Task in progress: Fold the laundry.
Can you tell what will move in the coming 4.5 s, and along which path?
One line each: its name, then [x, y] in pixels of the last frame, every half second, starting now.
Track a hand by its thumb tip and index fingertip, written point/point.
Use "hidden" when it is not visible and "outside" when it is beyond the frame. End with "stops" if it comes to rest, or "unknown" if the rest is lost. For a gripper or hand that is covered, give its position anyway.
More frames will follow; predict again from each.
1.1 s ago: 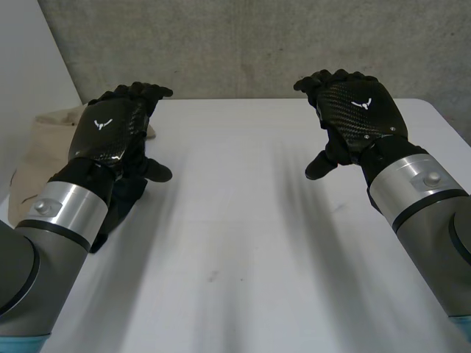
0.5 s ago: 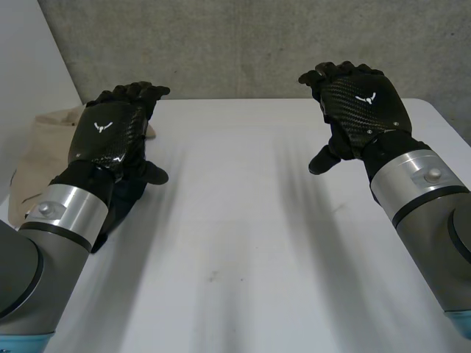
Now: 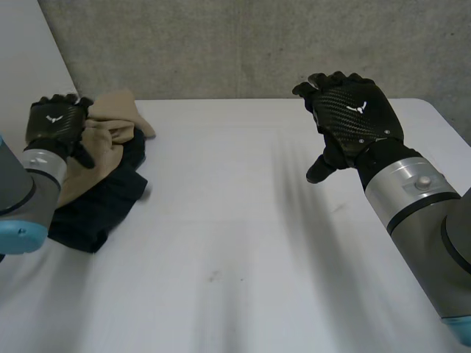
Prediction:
tan shorts: [76, 153] [166, 195] [240, 231] [244, 238] [244, 238] [243, 233] [253, 204] [308, 175] [311, 179] [310, 180]
left robot hand: [92, 166]/[92, 101] [189, 196]/[203, 119] [249, 220]/[272, 134] [176, 225]/[191, 148] [170, 243]/[179, 171] [157, 230]/[162, 159] [155, 227]/[159, 154] [151, 220]/[154, 144] [153, 207]/[154, 133] [145, 201]/[150, 131]
right robot hand: [309, 179]/[294, 92] [328, 165]/[314, 78] [343, 167]/[325, 85] [331, 251]/[283, 183] [282, 352]/[219, 292] [264, 332]/[218, 291] [294, 253]/[266, 217] [389, 179]/[375, 142] [290, 167]/[257, 105] [265, 168]/[242, 137]

